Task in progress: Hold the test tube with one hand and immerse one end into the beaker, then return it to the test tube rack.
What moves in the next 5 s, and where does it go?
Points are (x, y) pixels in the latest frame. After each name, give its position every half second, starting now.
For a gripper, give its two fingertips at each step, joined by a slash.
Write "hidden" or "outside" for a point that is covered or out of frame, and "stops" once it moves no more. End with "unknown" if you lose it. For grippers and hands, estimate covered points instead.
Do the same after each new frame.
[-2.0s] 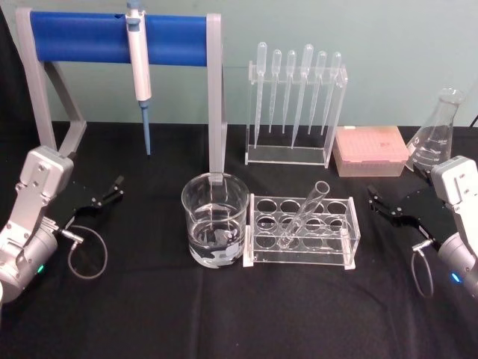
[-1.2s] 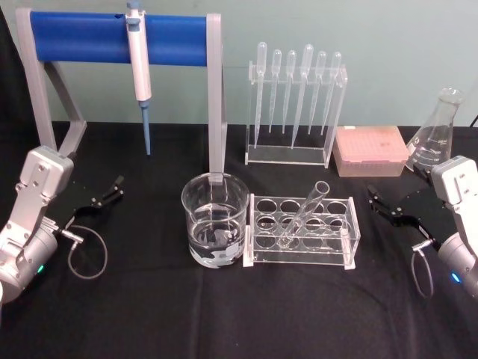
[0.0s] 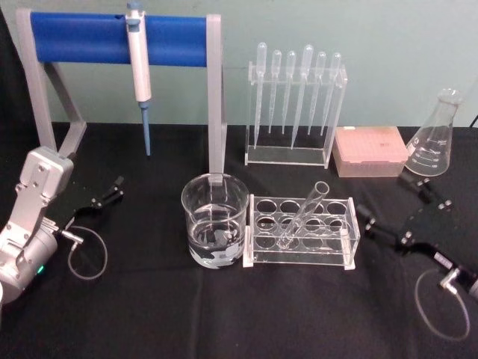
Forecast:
clear glass test tube: (302, 215) (302, 215) (302, 215) (302, 215) (302, 215) (303, 215) (303, 214) (305, 191) (307, 166) (310, 153) (310, 153)
robot's right gripper: (363, 210)/(403, 180) (324, 236)/(358, 200) (298, 228)/(332, 194) (289, 220)/(324, 188) (293, 217)/(321, 190) (302, 209)/(314, 198) (305, 207)/(313, 200) (306, 181)/(313, 172) (308, 154)/(315, 144) (311, 139)/(318, 129) (310, 139)/(318, 130)

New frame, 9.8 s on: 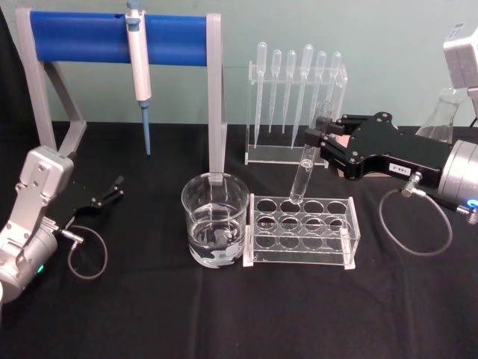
clear glass test tube: (310, 153) (310, 153) (310, 153) (293, 133) (275, 123) (251, 147) (227, 171) (219, 185) (220, 192) stops
robot's right gripper: (311, 139)/(318, 130) (311, 139)/(318, 130) (311, 139)/(318, 130) (310, 137)/(318, 128) (268, 101)/(275, 91) (227, 147)/(234, 138) (215, 163)/(222, 153) (215, 172)/(222, 163) (217, 179)/(223, 171) stops

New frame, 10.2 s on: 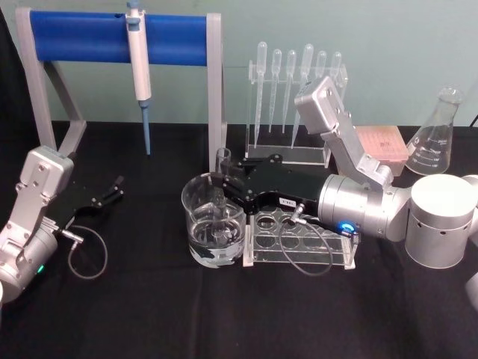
clear glass test tube: (220, 194) (220, 194) (220, 194) (220, 194) (220, 194) (218, 185) (224, 160) (266, 131) (308, 162) (306, 180) (303, 189)
robot's right gripper: (217, 181)/(224, 173) (217, 181)/(224, 173) (217, 181)/(224, 173) (217, 181)/(224, 173) (217, 181)/(224, 173) (217, 180)/(223, 172) (216, 143)/(223, 133) (267, 115)/(275, 104) (312, 150)/(320, 140) (304, 168)/(311, 159) (303, 176)/(311, 167)

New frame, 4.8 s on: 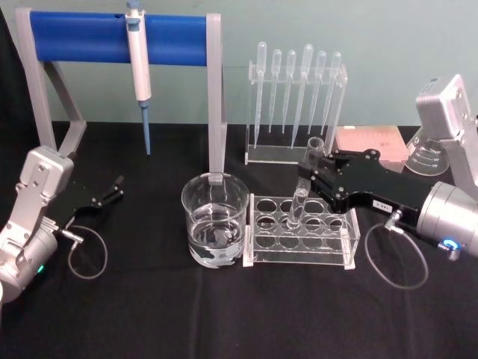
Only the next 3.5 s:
clear glass test tube: (304, 184) (302, 197) (298, 204) (297, 208) (300, 214) (295, 218) stops
robot's right gripper: (304, 171)/(311, 162) (301, 185)/(309, 176) (296, 191)/(303, 184) (296, 195)/(303, 187) (289, 199)/(306, 182) (297, 166)/(333, 138) (349, 140)/(396, 125) (379, 164)/(429, 154)

